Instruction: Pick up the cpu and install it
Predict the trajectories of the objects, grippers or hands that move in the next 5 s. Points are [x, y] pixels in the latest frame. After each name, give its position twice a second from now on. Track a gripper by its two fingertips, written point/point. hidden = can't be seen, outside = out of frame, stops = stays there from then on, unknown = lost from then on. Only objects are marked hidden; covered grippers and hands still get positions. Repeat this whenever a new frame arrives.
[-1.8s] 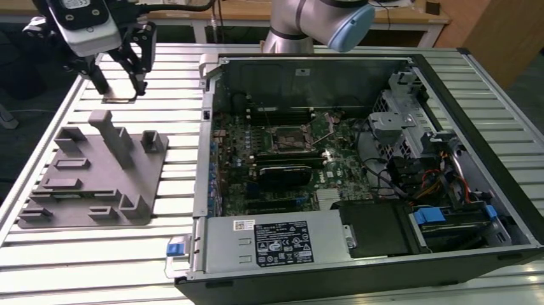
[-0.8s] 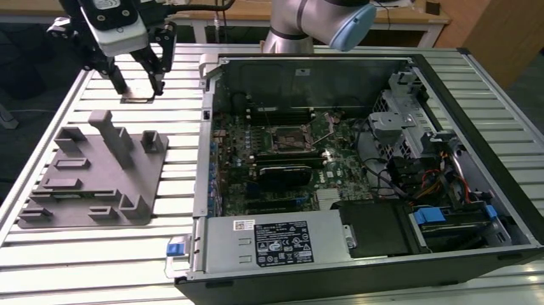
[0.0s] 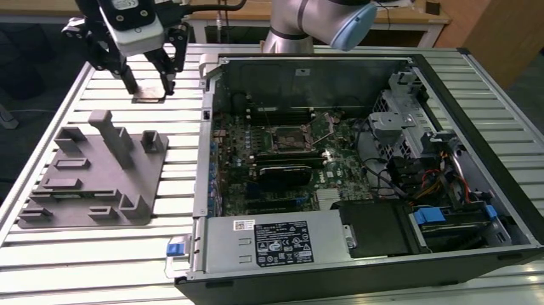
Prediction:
silver square CPU chip: [149, 91] [157, 91] [165, 91] [174, 91] [183, 91] [191, 91] [202, 90] [211, 90] [221, 90] [230, 90] [240, 89]
gripper: [169, 91]/[137, 90] [176, 91]/[145, 90] [184, 91]/[153, 90] [193, 91]/[162, 90] [201, 91]/[170, 90] [210, 91]/[179, 90] [218, 90]/[188, 90] [228, 90]/[197, 90] [237, 90]/[207, 90] [246, 90]/[216, 89] [256, 90]/[226, 89]

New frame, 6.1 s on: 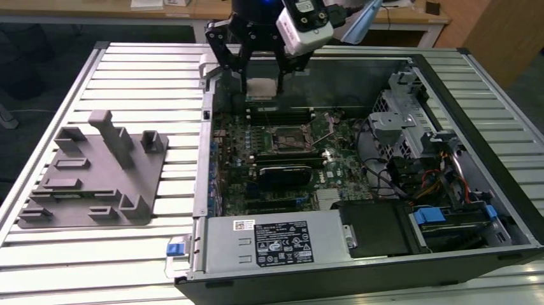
silver square CPU chip: [261, 89] [271, 89] [281, 88] [287, 88] [292, 88] [297, 88] [300, 89] [300, 93] [300, 96] [299, 99] [299, 103]
gripper: [277, 90]/[247, 89] [286, 90]/[256, 89] [295, 89]/[265, 89] [303, 89]/[274, 88] [312, 89]/[283, 88] [313, 89]/[284, 88] [313, 90]/[284, 90] [313, 94]/[284, 93] [312, 97]/[284, 97] [312, 100]/[284, 100] [311, 104]/[284, 104]

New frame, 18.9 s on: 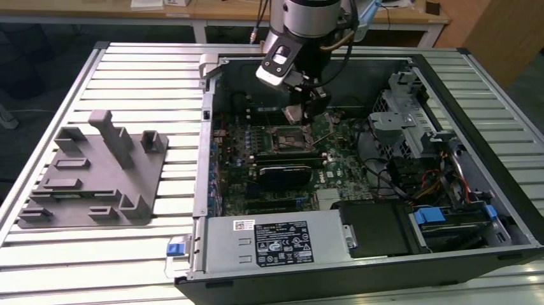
silver square CPU chip: [297, 112] [297, 112] [298, 112] [298, 113] [297, 115] [296, 117] [296, 119] [295, 121] [295, 122] stops
gripper: [305, 122]/[295, 107] [304, 123]/[295, 107] [303, 124]/[297, 108] [303, 124]/[297, 108] [303, 126]/[297, 109] [302, 128]/[297, 111] [302, 130]/[296, 114] [301, 132]/[296, 116] [301, 134]/[295, 118] stops

